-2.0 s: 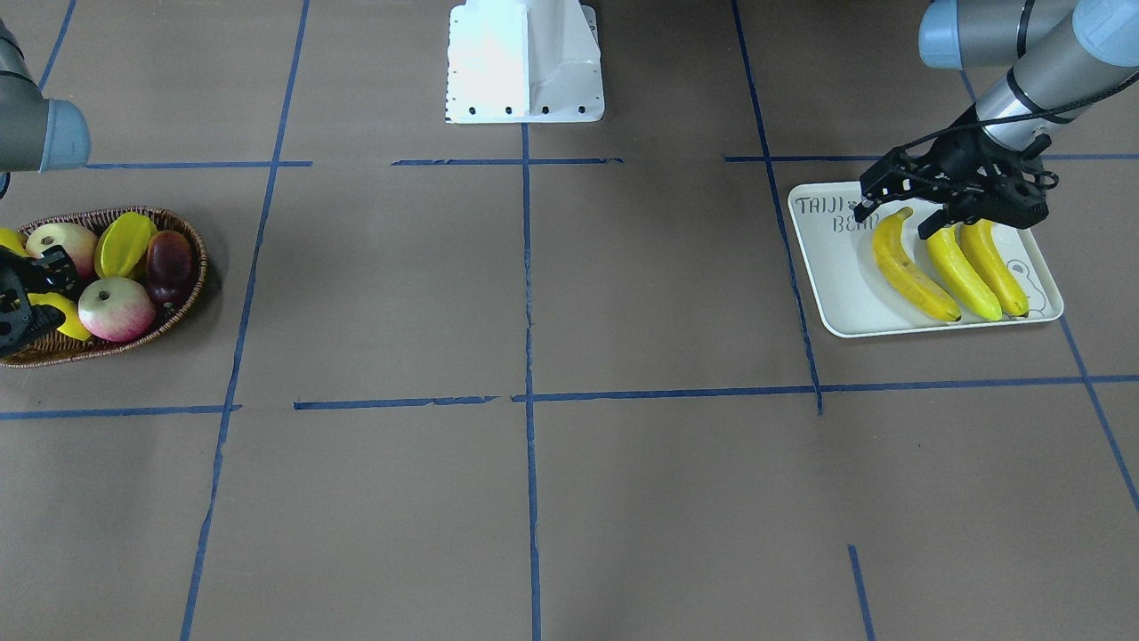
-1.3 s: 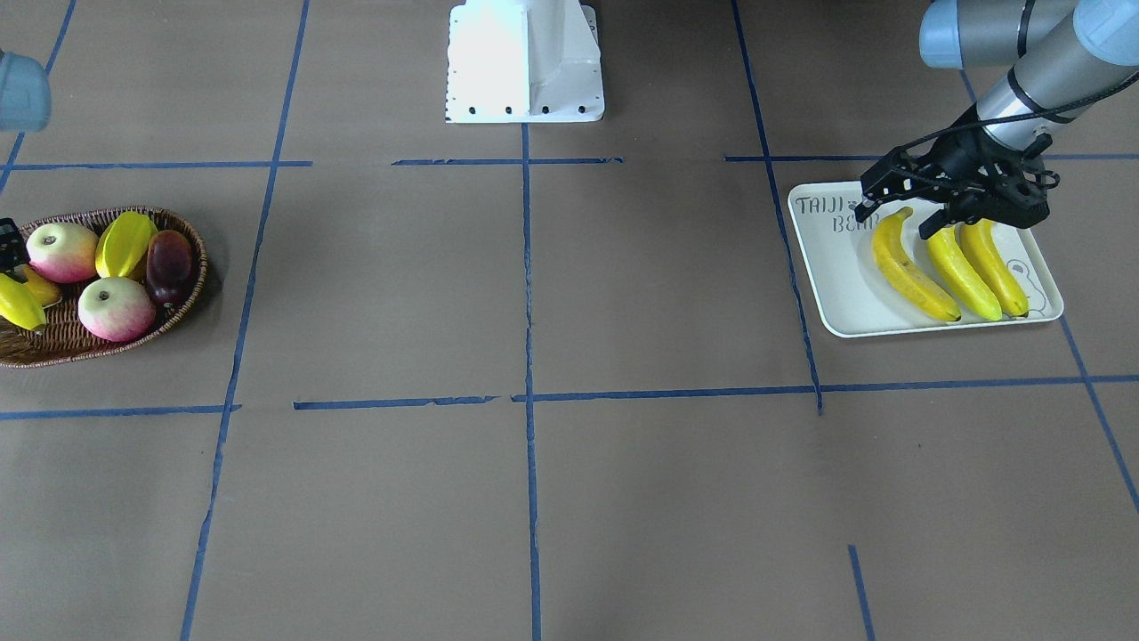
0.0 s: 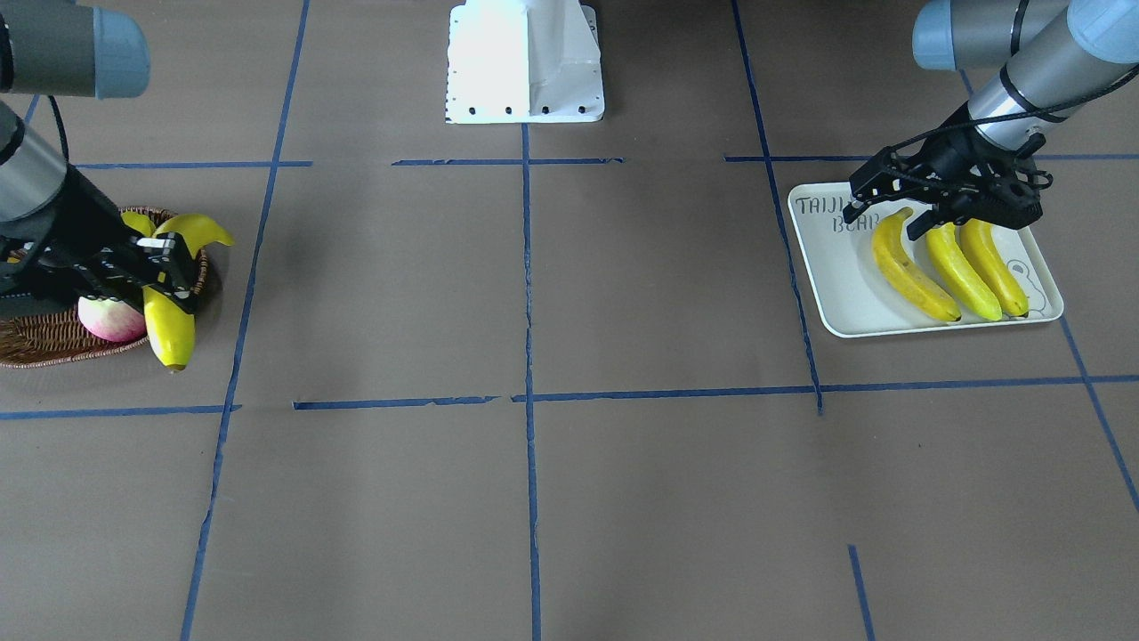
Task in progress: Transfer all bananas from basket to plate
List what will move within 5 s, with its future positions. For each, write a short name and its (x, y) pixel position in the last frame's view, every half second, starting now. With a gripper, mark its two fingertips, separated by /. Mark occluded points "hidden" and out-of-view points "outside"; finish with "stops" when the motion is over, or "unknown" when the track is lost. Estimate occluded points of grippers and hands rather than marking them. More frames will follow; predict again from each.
yellow banana: (173, 288) (283, 292) (382, 286) (455, 262) (493, 241) (526, 220) (557, 201) (562, 196) (566, 191) stops
robot's left gripper: (907, 235)/(848, 219) (885, 235)/(827, 220) (835, 223)/(782, 200) (751, 214)/(704, 169) (678, 198)/(634, 141) (636, 188)/(593, 130) (607, 177)/(565, 120) (585, 172)/(543, 115) (572, 164)/(542, 123) stops
robot's right gripper: (189, 306)/(152, 310) (303, 314)/(273, 316) (397, 311)/(369, 311) (466, 285)/(439, 288) (532, 252)/(505, 257) (562, 228)/(534, 235) (572, 222)/(544, 229) (577, 218)/(549, 225) (586, 209)/(558, 216) stops

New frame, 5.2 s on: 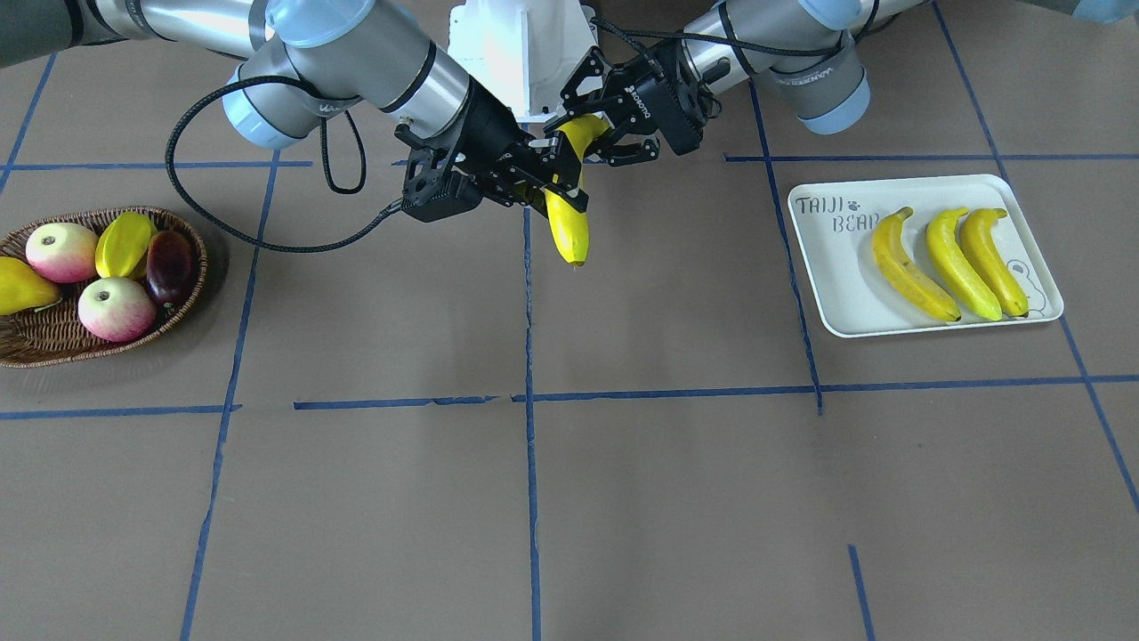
yellow banana: (569, 187) (569, 187) (590, 201) (613, 217) (707, 235) (808, 254) (874, 267) (875, 270) stops
robot's left gripper: (569, 161)/(544, 127) (569, 161)/(548, 133) (573, 164)/(553, 138) (637, 206)/(615, 185) (731, 230)/(705, 220) (809, 233)/(783, 232) (856, 239)/(829, 240) (862, 247)/(836, 246) (857, 253)/(831, 252) stops
robot's right gripper: (585, 208)/(557, 215) (584, 209)/(556, 216) (593, 203)/(535, 218) (565, 234)/(505, 247) (518, 272)/(452, 279) (453, 299)/(383, 301) (408, 297)/(335, 300) stops

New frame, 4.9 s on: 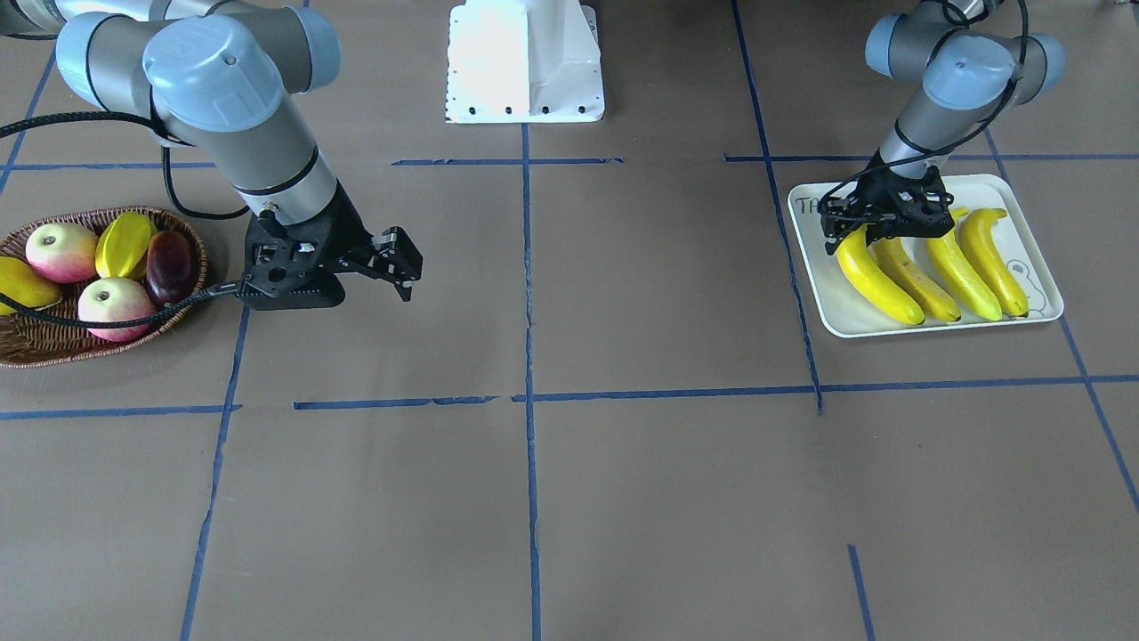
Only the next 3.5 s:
robot's left gripper: (855, 251)/(826, 250) (875, 230)/(822, 226) (986, 227)/(928, 215) (1135, 203)/(1067, 188) outside outside stops
robot's right gripper: (406, 296)/(333, 300) (398, 298)/(324, 302) (278, 311)/(200, 322) (84, 307)/outside outside outside outside outside

